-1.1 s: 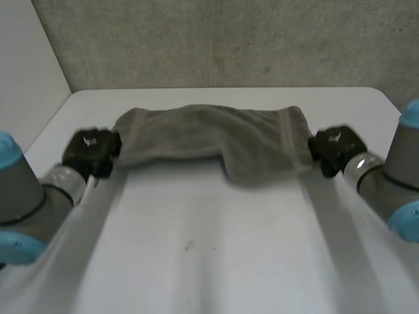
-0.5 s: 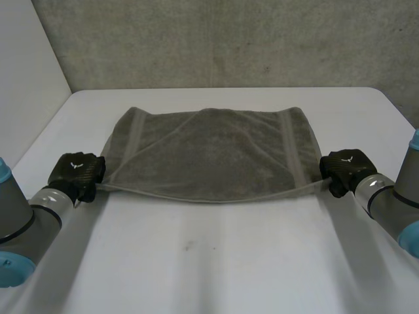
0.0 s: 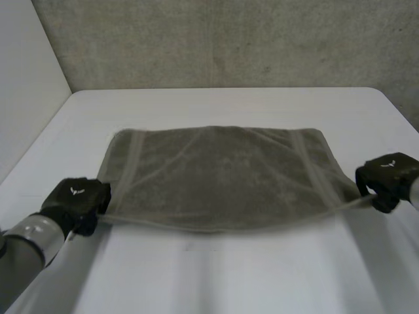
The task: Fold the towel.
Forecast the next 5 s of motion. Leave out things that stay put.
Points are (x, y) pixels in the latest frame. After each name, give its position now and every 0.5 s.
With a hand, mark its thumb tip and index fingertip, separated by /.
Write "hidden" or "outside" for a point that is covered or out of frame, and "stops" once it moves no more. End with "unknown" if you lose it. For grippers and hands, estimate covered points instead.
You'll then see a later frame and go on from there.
grey towel: (223, 178) (226, 191) (226, 183) (226, 176) (226, 176) (240, 177) (274, 181) (270, 183) (241, 185) (241, 185) (234, 184)
left black robot hand: (96, 219)/(103, 211) (90, 202)/(100, 193) (113, 178)/(127, 149) (131, 163)/(147, 116) (125, 181)/(136, 124) (122, 193)/(130, 130) (122, 195)/(130, 133) (122, 197)/(130, 134) (122, 198)/(130, 135) (156, 191)/(172, 124) (168, 185)/(183, 116)
right black robot hand: (374, 201)/(365, 194) (381, 186)/(367, 171) (360, 164)/(348, 131) (344, 152)/(334, 108) (348, 183)/(338, 154) (351, 202)/(341, 183) outside outside (186, 215)/(171, 200) (305, 217)/(285, 165) (300, 173)/(289, 150)

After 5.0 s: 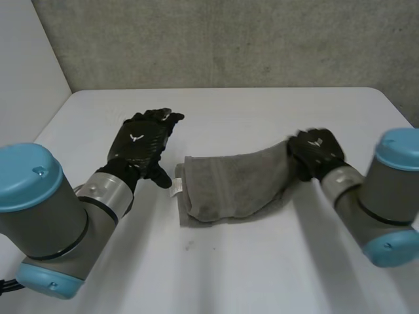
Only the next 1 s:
grey towel: (234, 184) (226, 186) (217, 187)
left black robot hand: (168, 185)/(183, 116) (176, 189)/(188, 125) (185, 192)/(194, 133)
right black robot hand: (300, 173)/(289, 150) (278, 186)/(266, 151) (256, 198)/(242, 151)

